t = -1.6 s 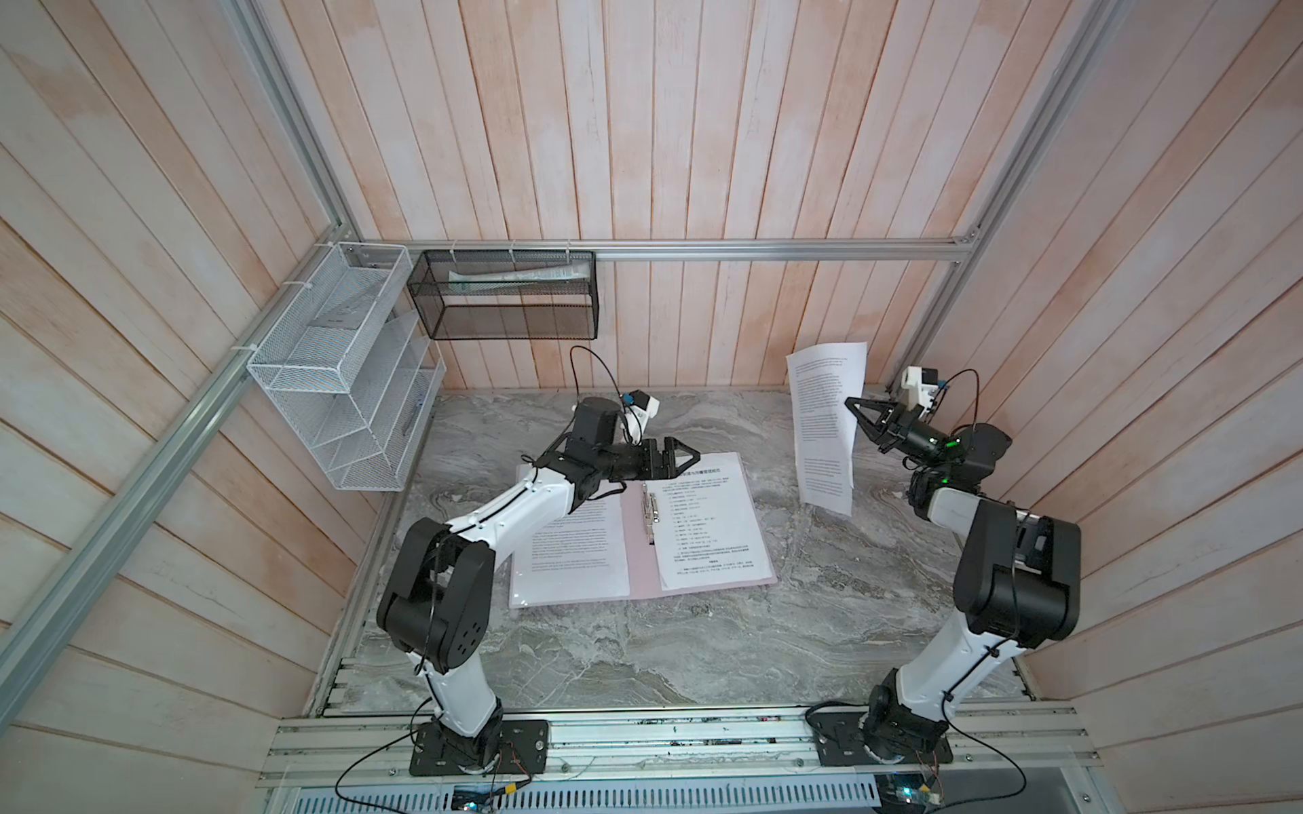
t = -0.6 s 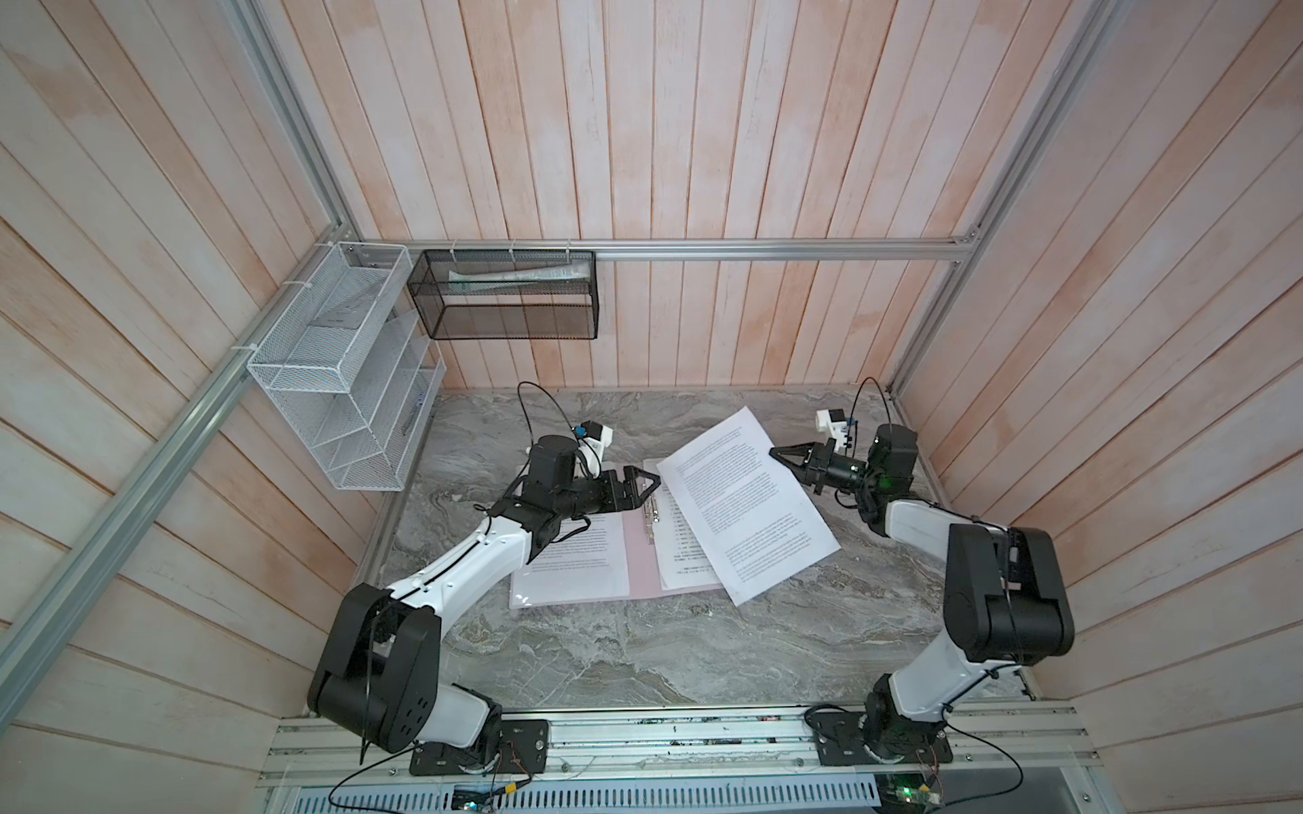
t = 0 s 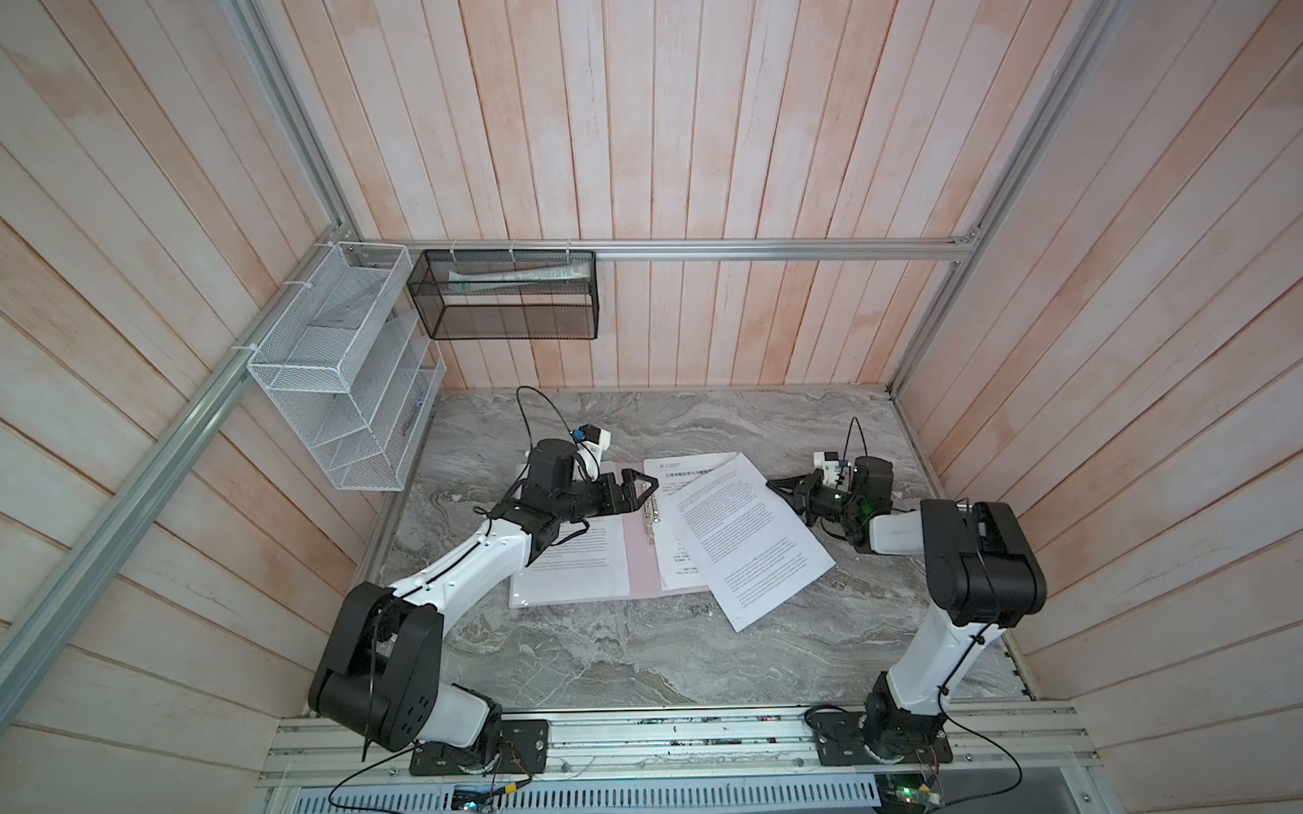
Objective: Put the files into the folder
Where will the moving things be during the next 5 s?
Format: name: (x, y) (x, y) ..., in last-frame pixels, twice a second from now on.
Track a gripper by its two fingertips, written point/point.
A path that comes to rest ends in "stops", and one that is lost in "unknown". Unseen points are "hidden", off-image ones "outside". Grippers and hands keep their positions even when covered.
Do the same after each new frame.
white printed sheet: (751, 539) (751, 545) (751, 549) (751, 549) (749, 547) (744, 544) (741, 543) (735, 532) (724, 520) stops
robot's left gripper: (623, 489)/(657, 484) (623, 491)/(657, 485) (626, 495)/(659, 490) (681, 544)/(716, 545) (698, 542)/(731, 543) (697, 544)/(731, 544) (697, 544)/(730, 545) (683, 536)/(717, 537) (637, 513)/(671, 513) (633, 521)/(667, 521) (632, 524)/(666, 524)
robot's right gripper: (768, 483)/(768, 483) (786, 496)/(786, 496) (798, 494)/(806, 512) (819, 548)/(837, 566) (811, 572)/(823, 589) (800, 592)/(806, 603) (795, 593)/(797, 602) (795, 571)/(795, 571) (774, 547)/(774, 547) (759, 537)/(759, 537) (763, 547)/(776, 551)

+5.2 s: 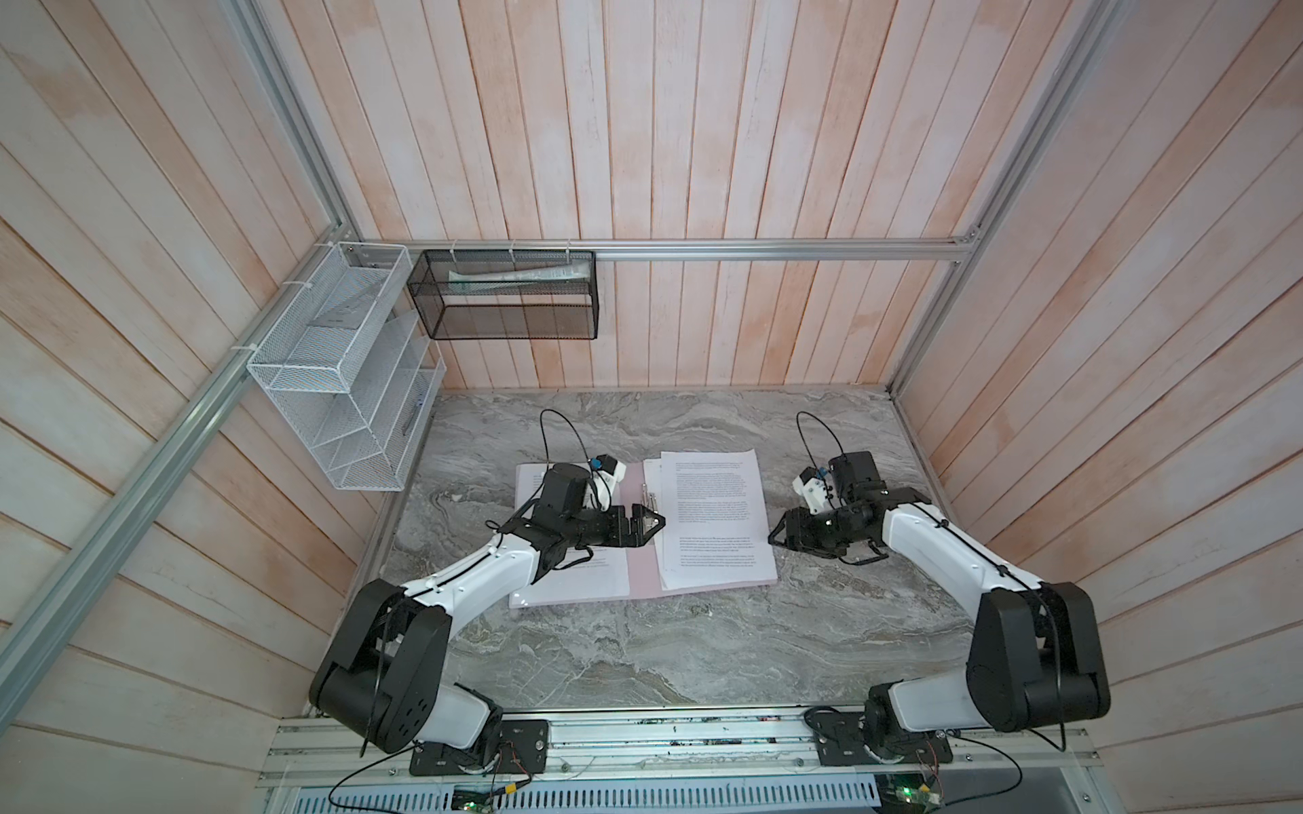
robot's right gripper: (771, 539)/(792, 544) (765, 475)/(784, 481) (748, 466)/(765, 471) (726, 468)/(744, 472) (725, 452)/(746, 456) (721, 456)/(743, 460) (732, 455)/(757, 458) (719, 462)/(744, 464) (709, 455)/(734, 457) (718, 449)/(744, 451) (728, 474)/(750, 476)

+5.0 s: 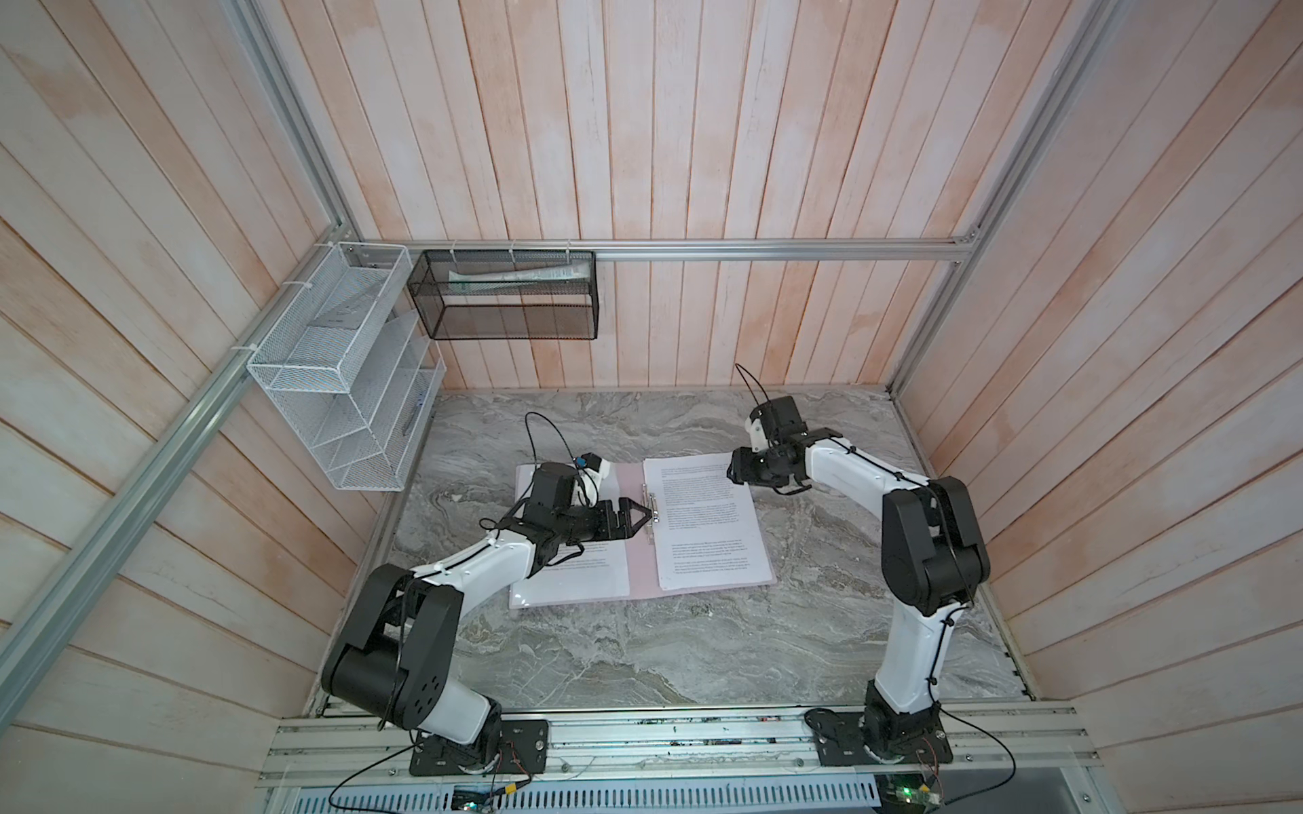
robot's left gripper: (617, 518)/(651, 514) (618, 517)/(651, 512) (628, 497)/(657, 492) (637, 484)/(665, 478) (639, 489)/(666, 482) (643, 487)/(669, 480) (649, 488)/(673, 481) (648, 493)/(671, 487) (646, 496)/(669, 490) (642, 487)/(666, 483) (635, 485)/(659, 481)
robot's right gripper: (728, 474)/(750, 476) (693, 506)/(707, 511) (680, 510)/(686, 513) (680, 511)/(686, 514) (682, 512)/(688, 516) (685, 510)/(692, 514) (687, 510)/(693, 514) (689, 510)/(695, 513) (702, 504)/(709, 508) (729, 462)/(745, 468) (731, 462)/(748, 467)

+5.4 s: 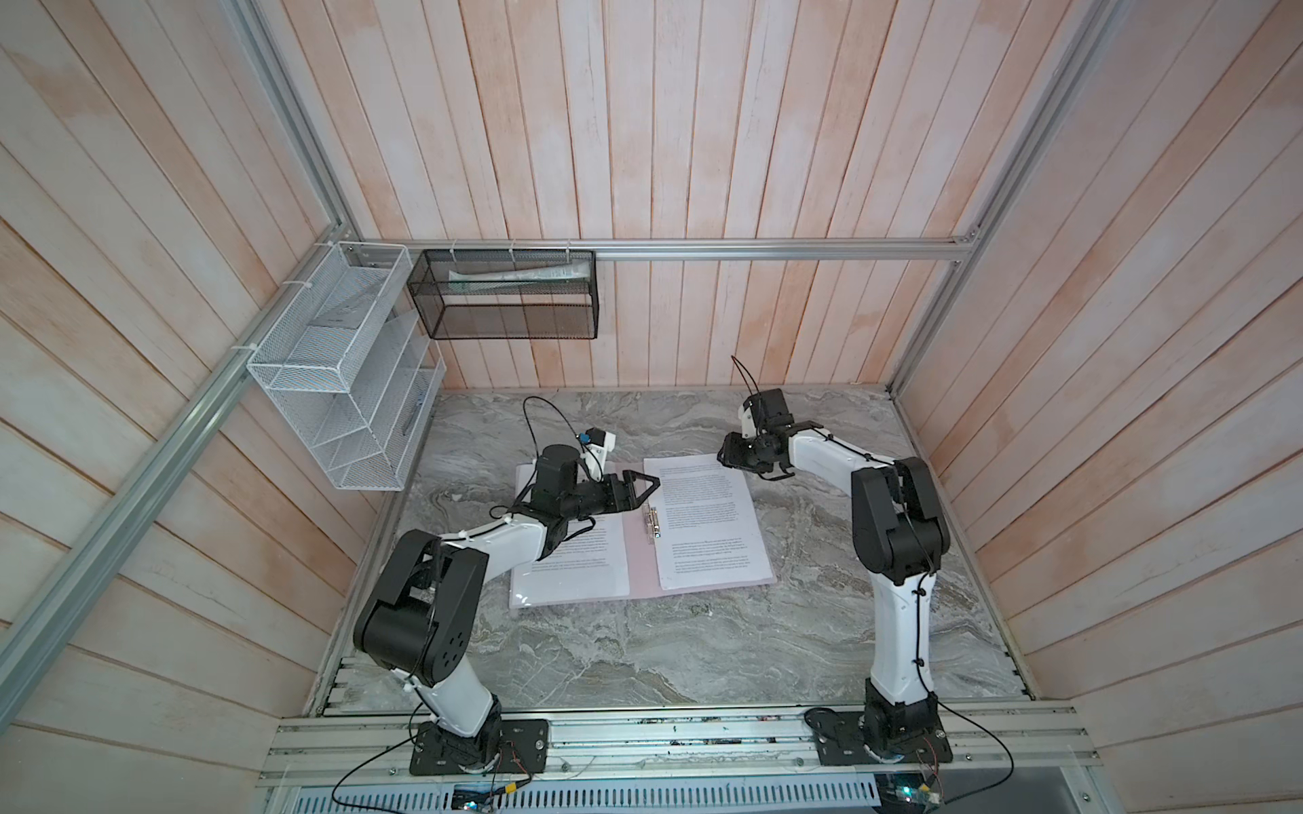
robot's left gripper: (634, 486)/(658, 482) (631, 489)/(656, 485) (597, 517)/(625, 511) (563, 560)/(590, 549) (557, 576)/(581, 562) stops
robot's right gripper: (718, 457)/(736, 461) (723, 459)/(741, 463) (691, 482)/(699, 485) (650, 516)/(656, 520) (645, 518)/(651, 522) (645, 519)/(650, 523) (646, 522)/(649, 525) (646, 523)/(648, 524) stops

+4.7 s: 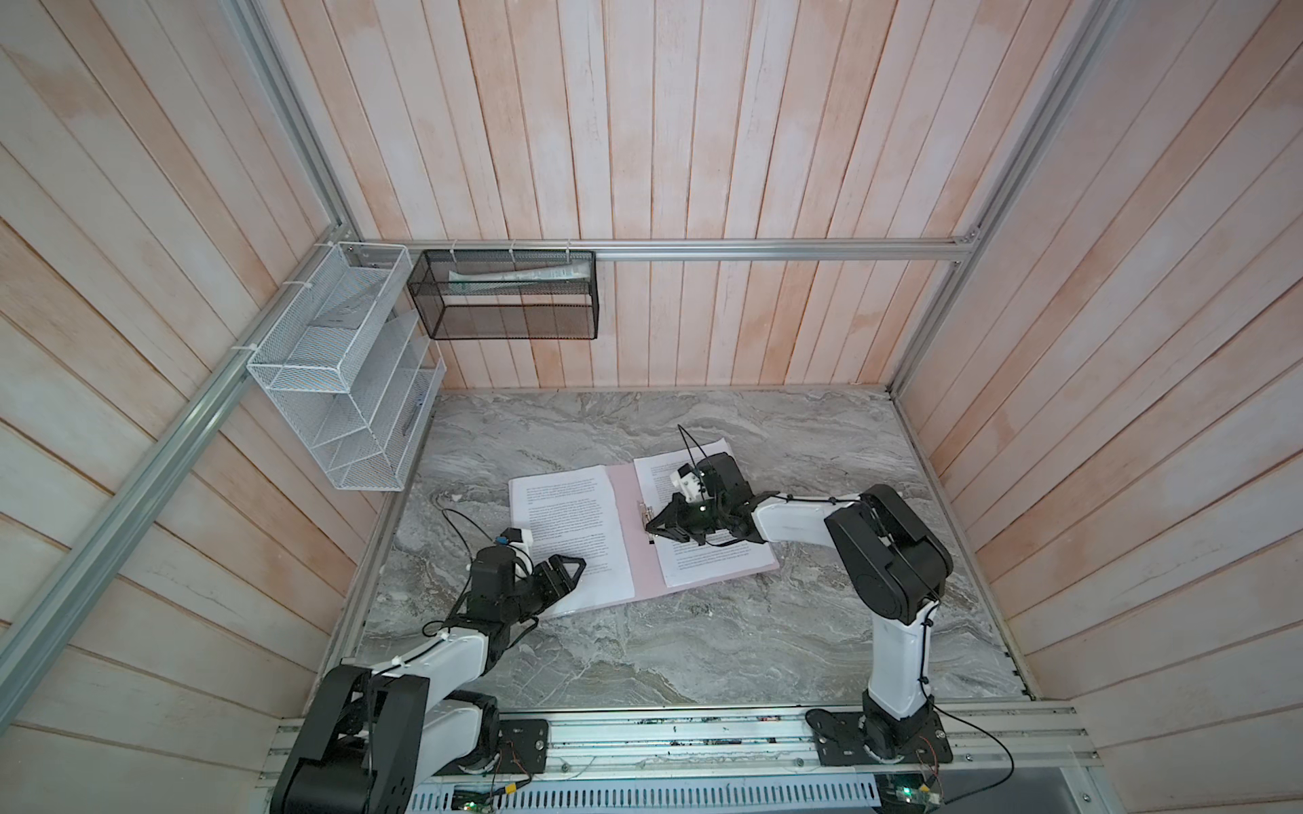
robot's left gripper: (562, 580)/(583, 563) (562, 579)/(583, 562) (562, 579)/(583, 562) (561, 578)/(582, 562) (559, 578)/(581, 561) (556, 570)/(582, 552) (550, 534)/(580, 519) (512, 545)/(550, 520) (506, 571)/(543, 543) (521, 562)/(554, 535) (528, 560)/(559, 534)
robot's right gripper: (647, 528)/(648, 529) (650, 535)/(651, 536) (652, 538)/(652, 538) (642, 533)/(642, 534) (637, 540)/(637, 540) (646, 542)/(652, 548) (658, 524)/(664, 531) (715, 492)/(723, 497) (749, 495)/(762, 504) (758, 510)/(769, 519) (756, 518)/(765, 526)

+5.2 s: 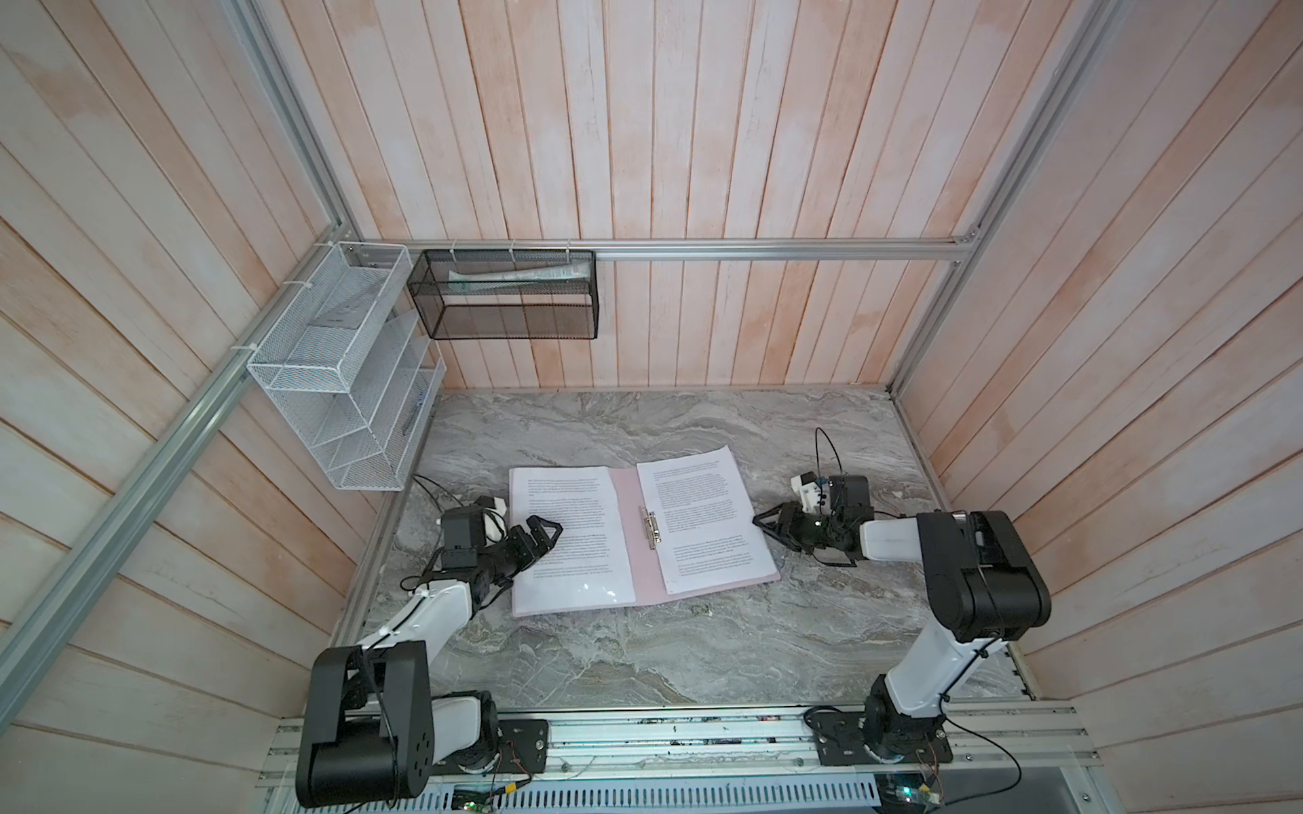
white printed sheet: (706, 521) (706, 521) (706, 521) (706, 521) (705, 522) (698, 528) (696, 529) (708, 536) (712, 545) (714, 556) (716, 566)
pink folder: (639, 533) (639, 533) (639, 530) (639, 529) (639, 528) (642, 526) (660, 523) (678, 526) (691, 533) (702, 540) (712, 548)
robot's left gripper: (531, 554)/(561, 529) (532, 550)/(562, 526) (534, 543)/(563, 519) (534, 539)/(563, 516) (538, 531)/(564, 508) (553, 510)/(573, 488) (592, 495)/(612, 480) (624, 498)/(648, 486) (640, 496)/(667, 487) (676, 492)/(706, 485) (715, 507)/(748, 501)
robot's right gripper: (755, 522)/(763, 529) (737, 481)/(750, 485) (653, 497)/(664, 497) (642, 517)/(650, 516) (642, 523)/(647, 522) (631, 529)/(636, 529) (629, 533)/(633, 533) (642, 534)/(647, 535) (692, 509)/(697, 512) (766, 499)/(773, 505) (775, 526)/(784, 534)

